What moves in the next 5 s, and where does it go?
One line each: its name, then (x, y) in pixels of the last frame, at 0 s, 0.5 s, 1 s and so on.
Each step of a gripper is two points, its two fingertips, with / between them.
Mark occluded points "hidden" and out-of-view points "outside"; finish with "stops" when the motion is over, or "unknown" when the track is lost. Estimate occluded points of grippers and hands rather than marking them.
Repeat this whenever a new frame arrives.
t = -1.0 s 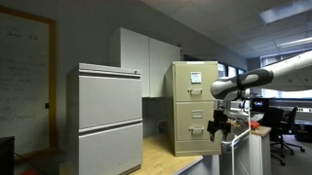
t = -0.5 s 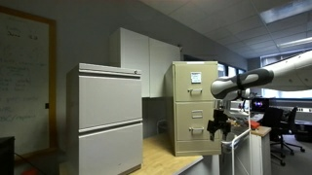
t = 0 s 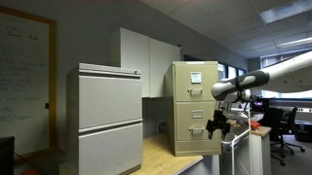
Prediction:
gripper: (222, 139)/(211, 139) (213, 132)/(202, 128) (209, 125)/(199, 118) (208, 126)/(200, 118) (206, 128)/(198, 120) (204, 133)/(196, 125) (204, 139)/(196, 130) (201, 135)/(197, 130) (199, 132)/(197, 131) (200, 134)/(198, 132) (204, 137)/(202, 136)

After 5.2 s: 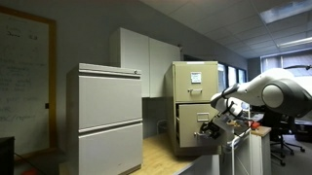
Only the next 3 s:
olive filing cabinet drawer: (201, 125) (205, 128) (209, 131) (212, 134) (216, 138) (214, 136) (211, 133)
gripper: (205, 138)/(203, 137) (208, 142)/(207, 141) (213, 146)/(212, 146) (218, 153)/(217, 151) (231, 165)/(222, 155) (236, 162)/(222, 151) (226, 136)/(214, 128)

